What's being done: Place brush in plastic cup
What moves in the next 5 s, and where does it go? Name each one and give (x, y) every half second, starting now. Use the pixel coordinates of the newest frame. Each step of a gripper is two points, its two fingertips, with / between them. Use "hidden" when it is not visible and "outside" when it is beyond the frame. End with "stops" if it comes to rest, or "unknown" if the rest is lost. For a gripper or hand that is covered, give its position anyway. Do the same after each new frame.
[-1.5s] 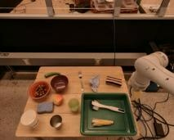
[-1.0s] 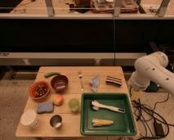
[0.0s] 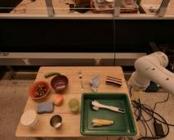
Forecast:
white dish brush: (107, 107) (107, 107) (107, 107) (107, 107) (107, 107) (107, 107) (107, 106) (107, 105) (104, 100) (97, 100) (91, 101)
robot's right gripper: (134, 99)/(130, 83) (134, 99)/(130, 83) (133, 100)/(129, 84) (124, 112)/(119, 96) (115, 117)/(108, 101) (112, 115)/(106, 100) (110, 111)/(107, 100) (110, 105)/(109, 104) (107, 99)/(107, 97) (97, 99)/(97, 98) (95, 98)/(94, 97)

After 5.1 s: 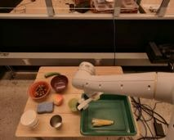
white dish brush: (89, 101) (89, 99) (89, 98) (88, 97) (88, 97) (87, 97) (85, 96) (81, 95) (77, 94) (77, 92) (77, 90)
robot's right gripper: (95, 97)/(95, 96) (94, 95)/(93, 94) (93, 94)/(92, 93) (93, 94)/(93, 93) (92, 95)/(92, 94) (90, 95)/(89, 94) (89, 94)/(88, 93) (85, 93)/(84, 93) (81, 91)/(81, 91) (82, 90)/(81, 89) (81, 88)/(81, 87)

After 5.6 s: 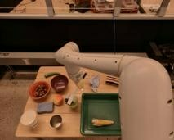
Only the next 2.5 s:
robot's right gripper: (80, 87)/(79, 87) (80, 86)/(80, 85) (82, 85)/(81, 85) (82, 87)/(81, 87) (84, 90)/(82, 88) (86, 94)/(77, 85)

